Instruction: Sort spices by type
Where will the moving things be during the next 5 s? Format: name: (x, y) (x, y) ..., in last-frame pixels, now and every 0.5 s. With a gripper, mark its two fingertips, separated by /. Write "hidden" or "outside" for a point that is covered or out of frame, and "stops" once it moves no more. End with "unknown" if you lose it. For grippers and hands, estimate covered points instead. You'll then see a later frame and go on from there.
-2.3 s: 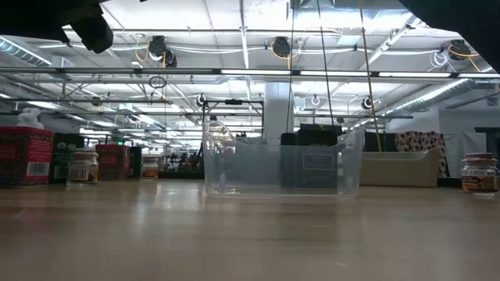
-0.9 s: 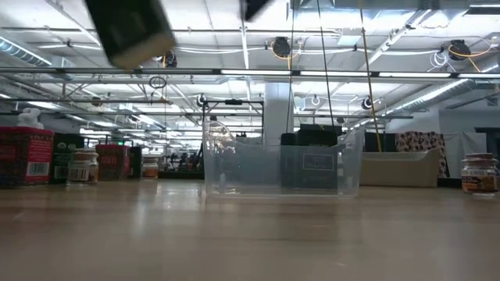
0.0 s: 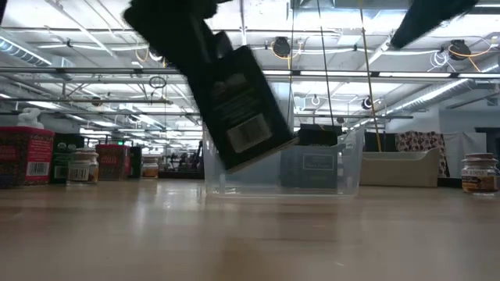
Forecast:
dark green spice tin: (243, 109) (229, 124) (219, 142) (216, 155) (216, 155) (216, 155) (216, 155) (216, 155) (216, 155) (216, 155) (216, 135)
robot's left gripper: (221, 103)/(208, 92) (214, 111)/(205, 96) (207, 117)/(188, 96) (198, 91)/(176, 69) (163, 46)/(144, 30) (152, 23)/outside (133, 11)/outside (126, 5)/outside (126, 5)/outside (125, 9)/outside (125, 9)/outside
robot's right gripper: (399, 34)/(390, 50) (358, 63)/(350, 75) (364, 48)/(353, 66) (350, 39)/(341, 59) outside/(294, 10) outside/(224, 15) (194, 46)/(210, 72) (213, 80)/(228, 98) (199, 70)/(216, 89) (199, 114)/(217, 124) (212, 119)/(220, 124)

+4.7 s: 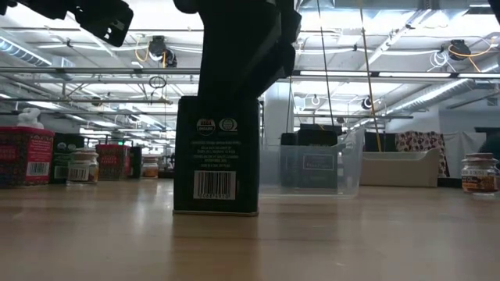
dark green spice tin: (216, 155) (216, 121) (280, 50) (294, 65) (313, 90) (306, 88) (306, 96) (311, 111) (315, 120) (318, 130) (322, 141)
robot's left gripper: (125, 9)/outside (125, 9)/outside (124, 11)/outside (123, 14)/outside (128, 15)/outside (130, 18)/outside (129, 22)/outside (129, 31)/(92, 10) (130, 29)/(94, 7) (132, 24)/(96, 1) (131, 25)/(96, 1)
robot's right gripper: (206, 117)/(221, 125) (211, 76)/(218, 86) (275, 28)/(273, 34) (287, 47)/(284, 50) (310, 70)/(308, 73) (304, 68)/(301, 72) (303, 70)/(300, 74) (306, 87)/(303, 89) (313, 98)/(309, 99) (319, 115)/(314, 114) (317, 114)/(312, 114)

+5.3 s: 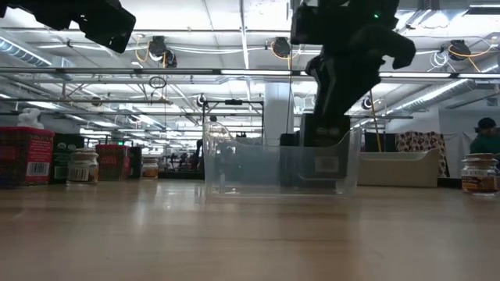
dark green spice tin: (324, 148) (324, 148) (325, 158) stops
robot's left gripper: (131, 25)/(95, 1) (131, 25)/(95, 1) (131, 25)/(95, 1) (131, 25)/(95, 1) (178, 28)/(167, 16) (171, 58)/(172, 44) (165, 50)/(168, 32) (133, 95)/(147, 86) (108, 113)/(124, 108) (75, 110)/(87, 106) (61, 119)/(71, 116)
robot's right gripper: (320, 127)/(315, 126) (321, 128)/(315, 126) (322, 128)/(314, 126) (308, 90)/(301, 91) (286, 67)/(281, 70) (258, 64)/(260, 66) (251, 47)/(255, 52) (245, 74)/(245, 79) (245, 68)/(246, 74) (244, 66)/(246, 75) (243, 60)/(245, 71)

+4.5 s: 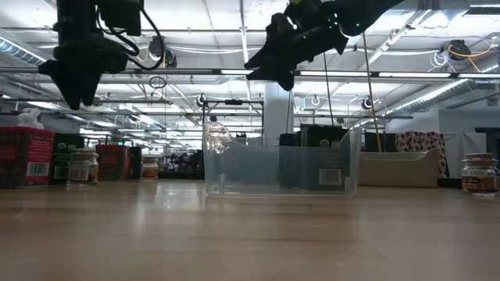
dark green spice tin: (62, 158) (62, 158) (62, 158) (62, 158) (62, 158) (62, 158) (64, 159) (66, 157) (67, 148) (100, 139) (183, 176)
robot's left gripper: (75, 110)/(87, 106) (61, 119)/(71, 116) (65, 118)/(75, 117) (59, 119)/(69, 118) (57, 129)/(68, 127) (52, 137)/(62, 136) (54, 138)/(64, 136) (57, 137)/(63, 136) (54, 136)/(60, 135) (90, 99)/(97, 95) (181, 55)/(185, 46)
robot's right gripper: (244, 66)/(246, 75) (243, 60)/(245, 71) (245, 65)/(247, 76) (244, 63)/(245, 74) (244, 63)/(246, 74) (245, 63)/(246, 74) (245, 64)/(246, 74) (245, 61)/(246, 72) (245, 60)/(246, 71) (240, 49)/(241, 59) (242, 12)/(241, 25)

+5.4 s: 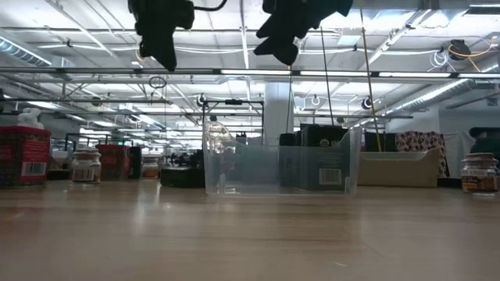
dark green spice tin: (186, 177) (186, 177) (186, 177) (186, 177) (186, 177) (183, 173) (176, 164) stops
robot's left gripper: (172, 73)/(173, 68) (179, 124)/(180, 120) (189, 145)/(189, 145) (180, 161)/(180, 161) (180, 162)/(180, 162) (173, 169)/(173, 169) (166, 173)/(166, 173) (165, 171)/(165, 171) (168, 141)/(168, 141) (162, 157)/(162, 157) (176, 155)/(176, 155)
robot's right gripper: (256, 37)/(255, 51) (253, 38)/(252, 52) (264, 48)/(263, 62) (264, 48)/(263, 62) (262, 48)/(262, 61) (262, 48)/(262, 61) (263, 49)/(262, 62) (262, 48)/(262, 62) (248, 45)/(245, 56) (220, 83)/(218, 90) (218, 90)/(216, 96)

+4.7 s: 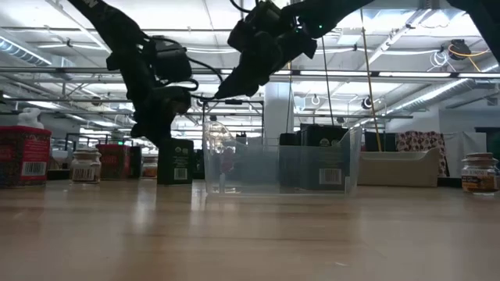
dark green spice tin: (175, 162) (179, 162) (181, 162) (181, 162) (181, 162) (181, 162) (186, 155) (203, 121) (222, 94) (241, 91) (241, 100)
robot's left gripper: (170, 156)/(170, 156) (179, 160)/(179, 160) (184, 142)/(184, 142) (168, 109)/(168, 108) (152, 100)/(154, 97) (151, 101)/(154, 98) (151, 101)/(154, 98) (151, 101)/(154, 98) (149, 91)/(152, 89) (149, 85)/(151, 82) (162, 73)/(164, 70)
robot's right gripper: (218, 89)/(216, 96) (218, 89)/(216, 96) (216, 87)/(213, 93) (185, 97)/(183, 102) (166, 121)/(161, 124) (175, 143)/(170, 141) (181, 147)/(177, 146) (183, 120)/(182, 121) (226, 77)/(225, 83) (239, 68)/(237, 75) (240, 81)/(240, 86)

